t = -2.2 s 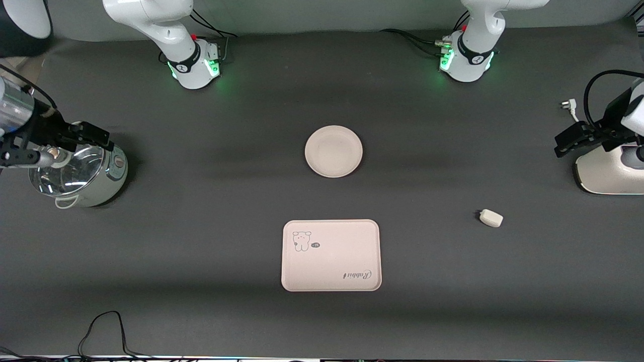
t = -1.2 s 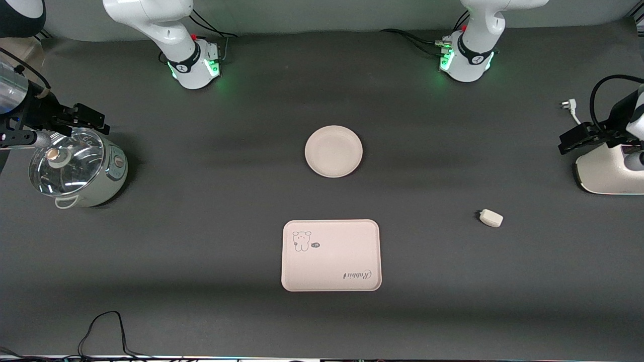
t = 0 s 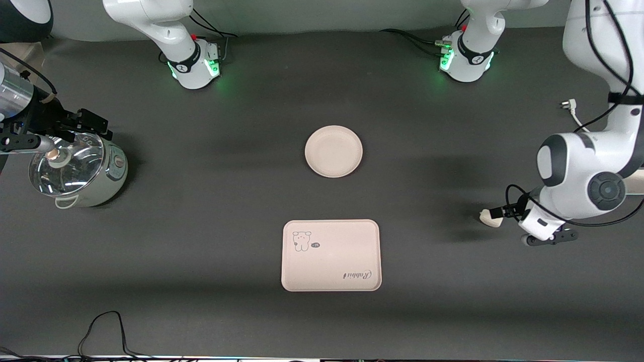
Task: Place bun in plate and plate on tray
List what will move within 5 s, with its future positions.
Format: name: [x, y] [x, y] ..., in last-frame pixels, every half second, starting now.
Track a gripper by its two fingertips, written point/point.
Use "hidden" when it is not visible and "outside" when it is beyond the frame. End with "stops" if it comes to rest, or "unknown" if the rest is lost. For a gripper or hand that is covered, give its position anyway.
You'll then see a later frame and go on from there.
small white bun: [491, 218] [491, 218] [491, 218] [506, 205] [489, 185] [449, 161] [403, 142] [345, 142] hidden hidden hidden
robot's left gripper: [494, 214]/[523, 210] [482, 222]/[507, 217] [482, 222]/[499, 219] [493, 215]/[497, 214] [534, 180]/[540, 179] [531, 148]/[539, 147] [393, 143]/[400, 141] [347, 146]/[353, 145] [345, 155]/[351, 153] [342, 156]/[350, 154] [331, 157]/[355, 149]
robot's right gripper: [75, 139]/[110, 137] [77, 141]/[111, 140] [77, 142]/[111, 140] [77, 142]/[111, 140] [79, 142]/[113, 140] [85, 142]/[120, 139] [90, 145]/[125, 143] [92, 147]/[126, 144] [111, 154]/[145, 152] [131, 154]/[164, 151] [175, 155]/[207, 151]

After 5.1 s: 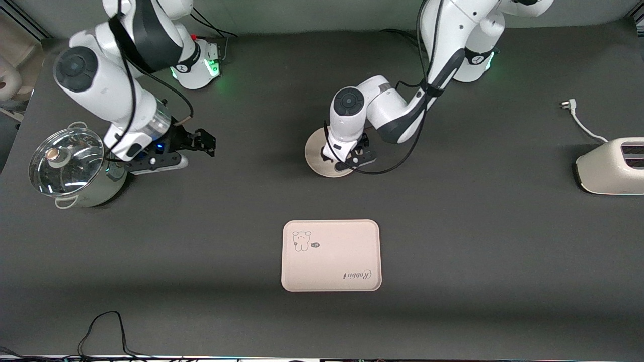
small white bun: hidden hidden [349, 155] [349, 155] [349, 155] [349, 156] [348, 157] [350, 160] [362, 173] [370, 201] [359, 238]
round cream plate: [334, 151] [334, 151] [334, 151] [334, 151] [334, 151] [334, 152] [334, 153] [336, 155] [346, 165] [350, 192] [339, 228]
robot's left gripper: [332, 160]/[357, 151] [377, 192]/[405, 177] [450, 213]/[482, 199] [515, 193]/[553, 181] [541, 174]/[581, 164] [558, 166]/[599, 157] [552, 151]/[596, 144] [560, 152]/[606, 147] [559, 154]/[605, 149] [556, 156]/[598, 150] [555, 156]/[596, 150]
robot's right gripper: [180, 159]/[212, 154] [230, 167]/[258, 161] [270, 163]/[297, 159] [287, 164]/[312, 163] [288, 160]/[312, 158] [295, 157]/[309, 156] [300, 156]/[310, 155] [307, 155]/[308, 155] [315, 162]/[316, 162] [318, 187]/[319, 187] [301, 229]/[302, 229]

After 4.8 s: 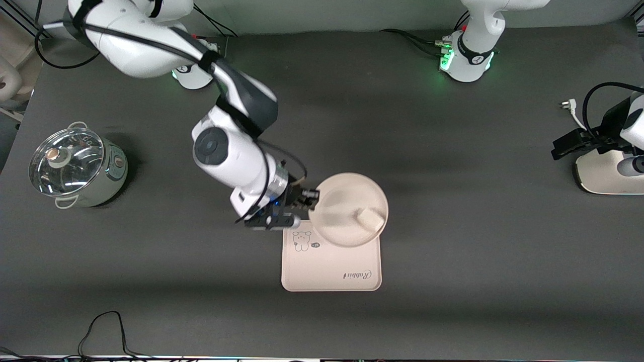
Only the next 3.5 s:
small white bun: [369, 218] [351, 255] [352, 262] stops
round cream plate: [348, 209] [332, 244] [335, 251] stops
robot's left gripper: [555, 156]/[597, 150] [552, 154]/[594, 148] [547, 153]/[588, 149] [545, 152]/[586, 148] [542, 152]/[583, 148] stops
robot's right gripper: [309, 210]/[311, 210] [296, 242]/[298, 242] [304, 246]/[305, 246] [297, 249]/[307, 250] [263, 243]/[292, 243] [174, 209]/[211, 206] [87, 170]/[124, 169] [82, 158]/[119, 157]

